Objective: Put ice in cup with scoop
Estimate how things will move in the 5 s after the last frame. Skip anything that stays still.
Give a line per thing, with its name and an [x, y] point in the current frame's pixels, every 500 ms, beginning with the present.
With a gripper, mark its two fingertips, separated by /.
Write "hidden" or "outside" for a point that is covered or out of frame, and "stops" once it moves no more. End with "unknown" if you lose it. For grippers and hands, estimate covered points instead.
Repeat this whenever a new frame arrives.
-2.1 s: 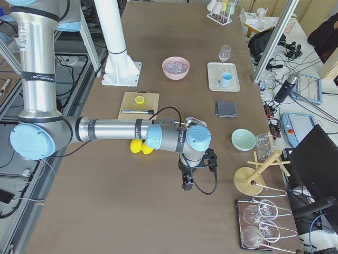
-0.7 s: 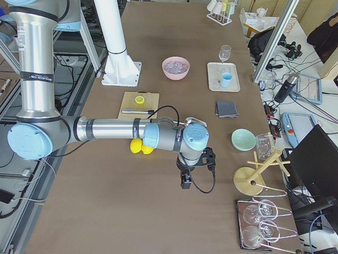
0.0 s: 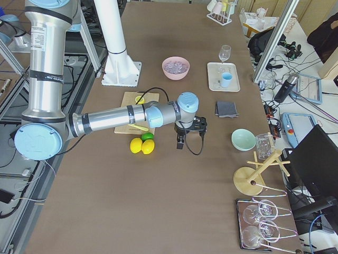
metal scoop: [192, 124] [192, 124] [192, 124] [192, 124] [192, 124] [192, 124] [192, 120] [190, 110] [188, 91] [182, 83] [178, 77]
left gripper: [179, 149]/[180, 139] [174, 137]/[175, 128] [170, 127]/[171, 118] [171, 127]/[173, 119] [173, 128]/[174, 120] [174, 128]/[175, 120] [174, 122]/[175, 117] [173, 113]/[173, 110] [174, 100]/[172, 98] [174, 93]/[171, 92] [176, 88]/[173, 88]
right gripper: outside outside [191, 26]/[197, 23] [189, 30]/[197, 28] [188, 34]/[197, 32] [185, 39]/[196, 38] [175, 49]/[187, 50] [171, 55]/[183, 56] [172, 58]/[184, 58] [174, 60]/[185, 61] [174, 61]/[186, 62]

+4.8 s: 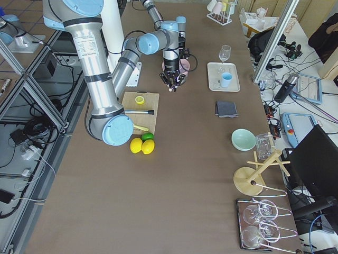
metal scoop: [178, 80] [179, 72] [179, 69] stops
left gripper: [174, 91]/[171, 91] [179, 84]/[177, 84] [181, 74]/[178, 74] [182, 69]/[179, 69] [182, 68]/[179, 68] [180, 68]/[178, 68] [179, 67]/[177, 67] [179, 67]/[177, 67] [179, 68]/[176, 68] [179, 69]/[177, 69] [180, 71]/[178, 71]

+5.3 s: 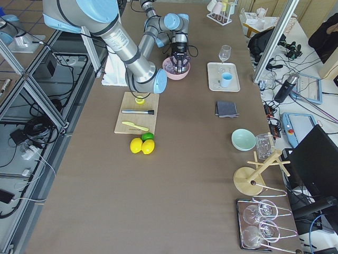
metal scoop: [179, 67] [179, 67] [178, 67] [178, 66] [178, 66] [178, 66] [178, 66] [178, 65] [178, 63] [182, 57] [186, 50]
left gripper: [181, 72]/[178, 72] [180, 74]/[177, 74] [180, 76]/[177, 76] [180, 77]/[177, 77] [179, 77]/[177, 77] [179, 77]/[176, 77] [178, 76]/[175, 76] [177, 76]/[175, 76] [177, 74]/[175, 74] [178, 70]/[176, 69] [180, 65]/[177, 64]

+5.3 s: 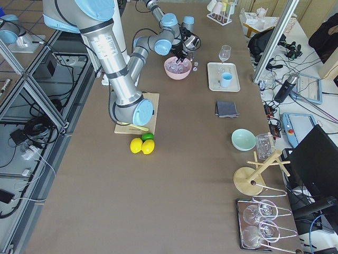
metal scoop: [189, 46] [202, 50] [213, 56] [217, 67] [218, 71] [217, 73] [217, 71] [216, 70] [215, 69] [211, 75] [207, 84]
left gripper: [181, 62]/[178, 61] [190, 67]/[187, 66] [199, 72]/[196, 71] [203, 77]/[200, 75] [204, 76]/[202, 74] [205, 74]/[203, 71] [204, 71]/[203, 68] [203, 69]/[202, 66] [203, 68]/[202, 64] [199, 74]/[198, 71] [193, 83]/[193, 80]
right gripper: [181, 59]/[192, 61] [183, 54]/[194, 55] [185, 48]/[195, 49] [188, 43]/[200, 42] [196, 35]/[207, 31] [202, 26]/[211, 20] [197, 16]/[203, 11] [192, 7]/[196, 3] outside outside outside

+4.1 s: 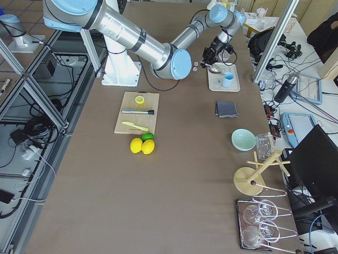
metal scoop: [214, 69] [210, 77] [206, 86] [204, 98] [203, 113] [201, 121] [198, 126] stops
left gripper: [203, 67]/[202, 64] [198, 76]/[197, 73] [192, 85]/[191, 82] [188, 98]/[188, 95] [186, 114]/[186, 111] [183, 123]/[183, 119] [181, 128]/[182, 124] [190, 130]/[190, 124] [198, 131]/[198, 123] [204, 137]/[203, 127] [202, 159]/[201, 149]

